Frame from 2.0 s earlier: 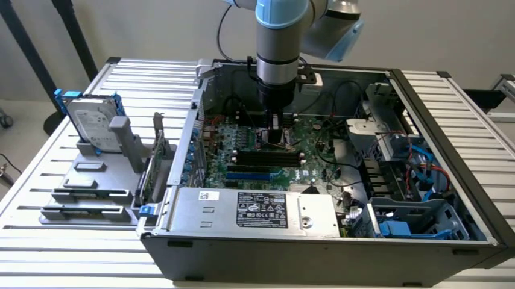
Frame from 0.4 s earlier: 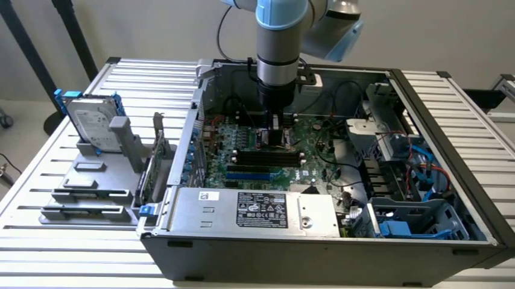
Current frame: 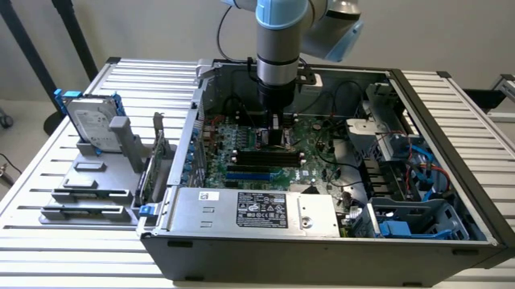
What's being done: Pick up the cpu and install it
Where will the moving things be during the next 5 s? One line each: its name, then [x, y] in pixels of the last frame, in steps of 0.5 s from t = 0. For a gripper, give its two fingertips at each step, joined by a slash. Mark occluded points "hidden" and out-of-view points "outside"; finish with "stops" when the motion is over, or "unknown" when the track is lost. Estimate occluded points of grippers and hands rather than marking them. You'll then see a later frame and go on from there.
gripper: [273, 147]/[272, 131] [273, 147]/[272, 131] [273, 145]/[272, 129] [273, 143]/[272, 127] [271, 141]/[271, 125] [267, 140]/[267, 126] [261, 136]/[261, 130] [257, 132]/[257, 132] stops

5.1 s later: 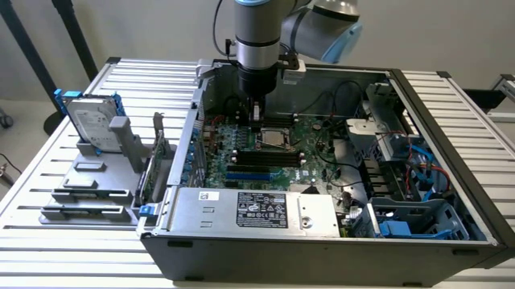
gripper: [256, 131]/[256, 131] [259, 130]/[259, 129] [267, 125]/[267, 125] [278, 122]/[278, 122] [288, 120]/[288, 120] [299, 120]/[299, 119] [309, 119]/[309, 119] [319, 119]/[319, 119] [321, 122]/[321, 122] [320, 125]/[320, 125] [319, 127]/[319, 127]

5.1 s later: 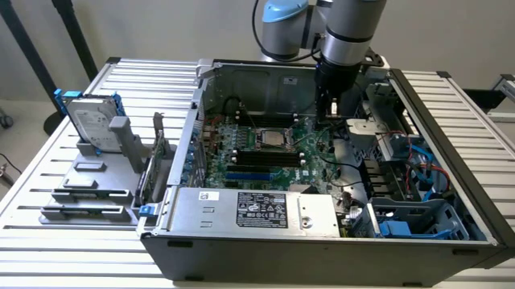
metal CPU socket cover frame: [300, 132] [297, 131] [294, 130] [291, 129] [287, 129] [284, 131] [280, 133] [277, 135] stops
gripper: [319, 127]/[319, 127] [312, 127]/[312, 127] [306, 127]/[306, 127] [301, 127]/[301, 127] [296, 126]/[296, 126] [290, 126]/[290, 126] [284, 126]/[284, 126] [278, 126]/[278, 126] [272, 128]/[272, 127] [265, 129]/[265, 129] [261, 129]/[261, 129]

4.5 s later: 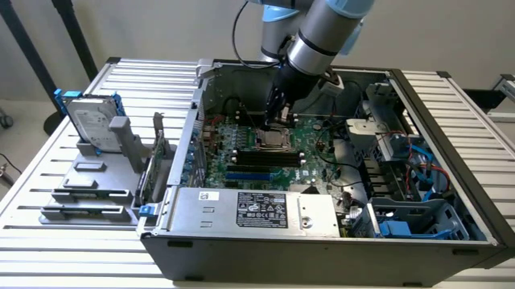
gripper: [265, 129]/[265, 129] [261, 129]/[261, 129] [258, 129]/[258, 129] [258, 130]/[258, 130] [257, 131]/[257, 131] [257, 133]/[257, 133] [257, 135]/[257, 135] [257, 134]/[257, 134] [254, 133]/[254, 132] [249, 133]/[249, 133] [246, 132]/[246, 131]

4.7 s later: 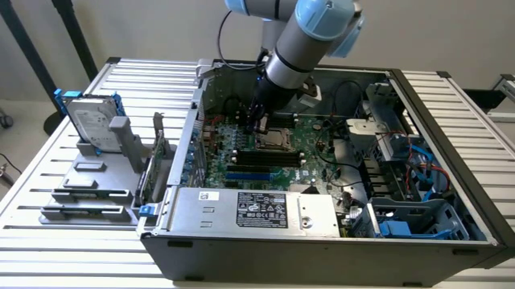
gripper: [248, 132]/[248, 132] [245, 131]/[245, 131] [245, 131]/[245, 131] [245, 131]/[245, 131] [245, 131]/[245, 131] [243, 129]/[243, 128] [243, 127]/[243, 127] stops

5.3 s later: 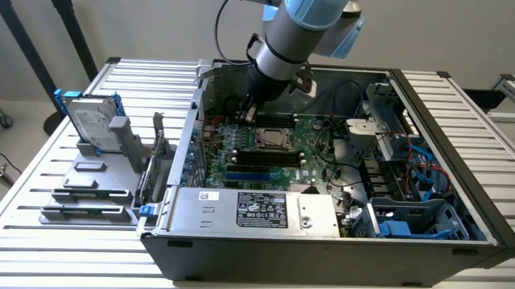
gripper: [241, 122]/[242, 122] [239, 122]/[240, 122] [237, 122]/[237, 122] [237, 121]/[237, 121] [238, 120]/[238, 120] [239, 119]/[239, 118] [240, 118]/[240, 117] [239, 117]/[239, 117] [236, 117]/[236, 117] stops

